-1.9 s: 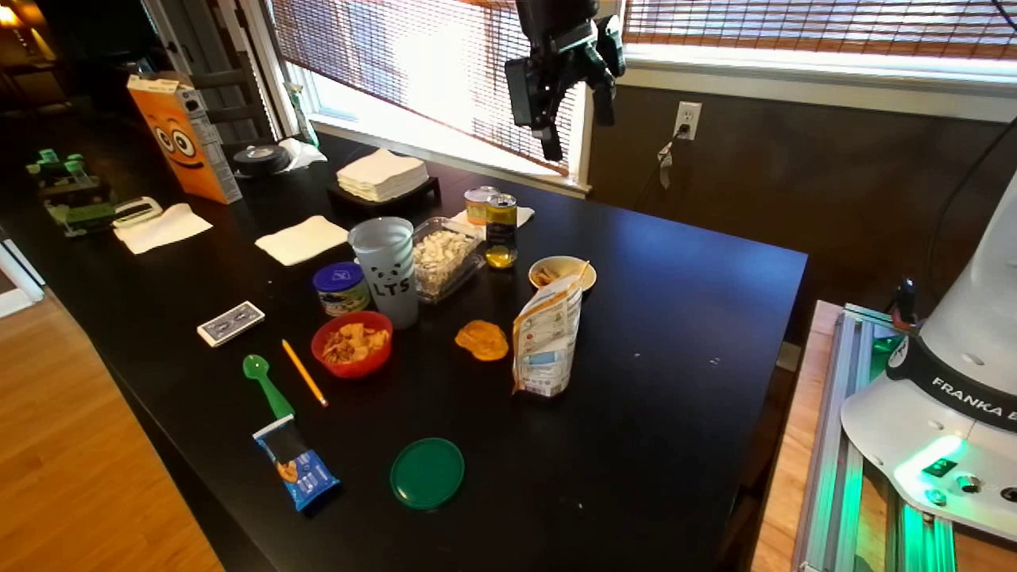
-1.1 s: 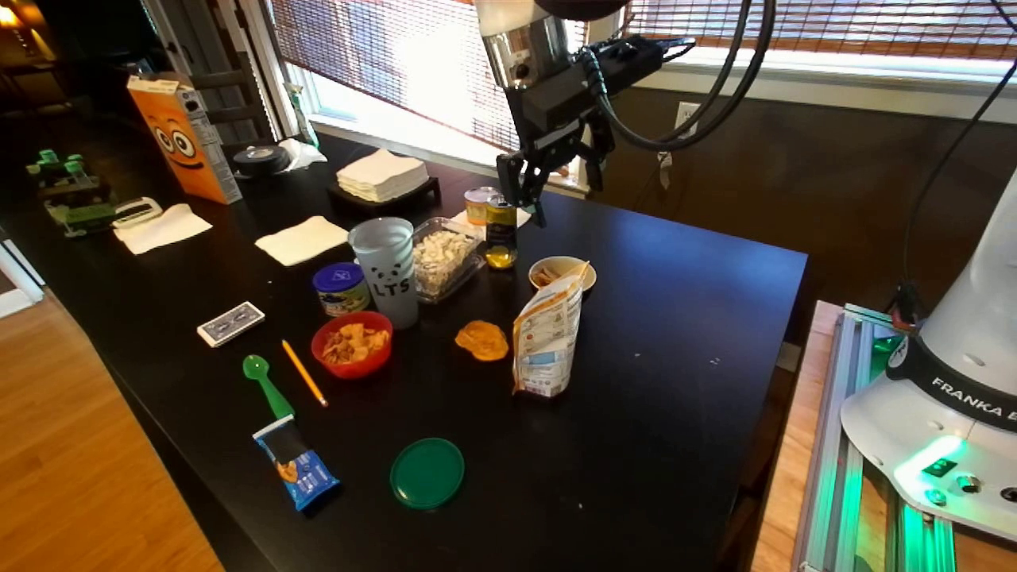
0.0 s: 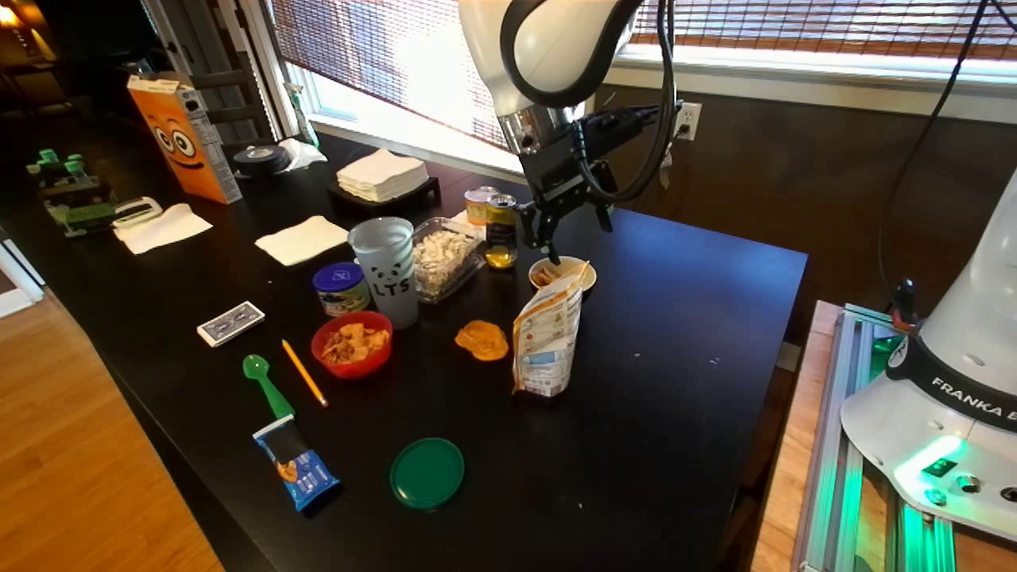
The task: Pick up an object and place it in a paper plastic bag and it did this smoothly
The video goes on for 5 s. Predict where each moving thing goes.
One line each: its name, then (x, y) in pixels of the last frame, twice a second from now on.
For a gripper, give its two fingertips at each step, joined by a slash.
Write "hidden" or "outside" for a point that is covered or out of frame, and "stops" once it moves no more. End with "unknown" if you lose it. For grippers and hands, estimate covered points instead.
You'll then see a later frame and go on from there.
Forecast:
orange chip slice: (553, 283) (553, 283) (553, 283) (553, 283) (553, 283) (554, 282) (555, 279) (574, 259) (606, 220) (612, 177) (578, 171)
gripper: (605, 231)/(558, 261) (582, 249)/(537, 276) (571, 266)/(549, 279) (570, 266)/(547, 279) (572, 262)/(540, 282) (561, 276)/(552, 282) (558, 274)/(556, 275) (574, 249)/(572, 251) (606, 209)/(604, 211) (608, 160)/(608, 163) (576, 156)/(577, 159)

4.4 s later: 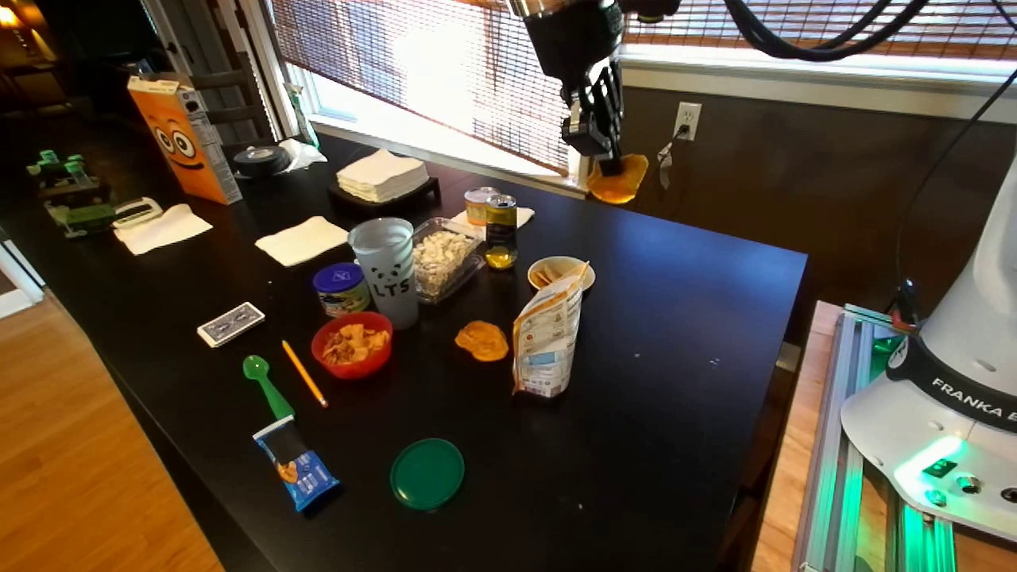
orange chip slice: (618, 180) (585, 169) (549, 185) (513, 202) (521, 223) (532, 244) (545, 260) (555, 266) (557, 267) (553, 273) (549, 283)
gripper: (613, 167)/(612, 170) (581, 156)/(582, 159) (558, 163)/(559, 166) (509, 187)/(511, 190) (525, 226)/(528, 229) (532, 231)/(536, 233) (547, 237)/(551, 239) (562, 245)/(566, 247) (562, 244)/(566, 245) (555, 252)/(559, 254) (553, 259)/(557, 260)

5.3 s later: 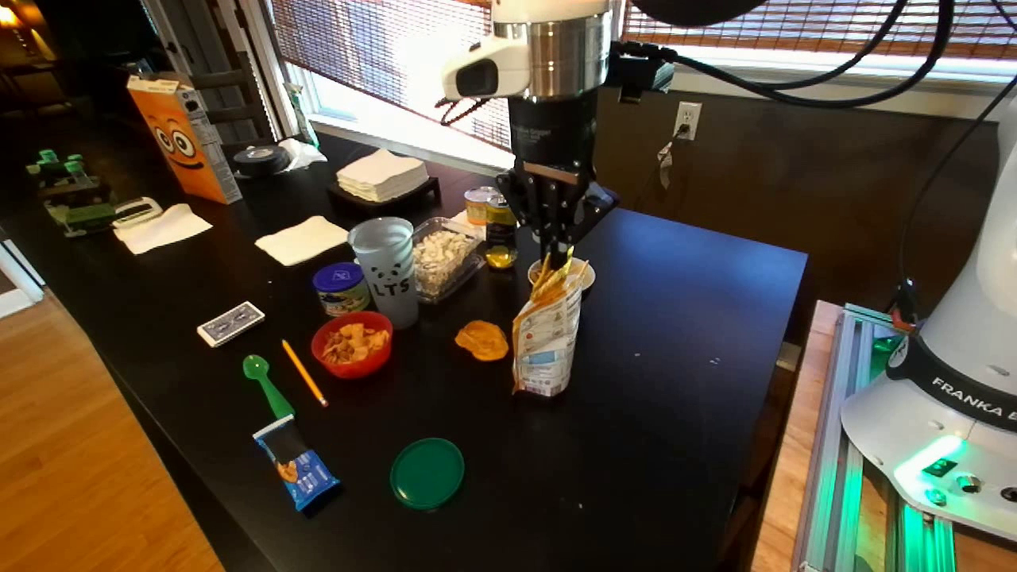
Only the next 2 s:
gripper: (549, 260)/(557, 264) (534, 252)/(575, 269) (522, 238)/(584, 264) (539, 217)/(590, 246) (532, 189)/(554, 222)

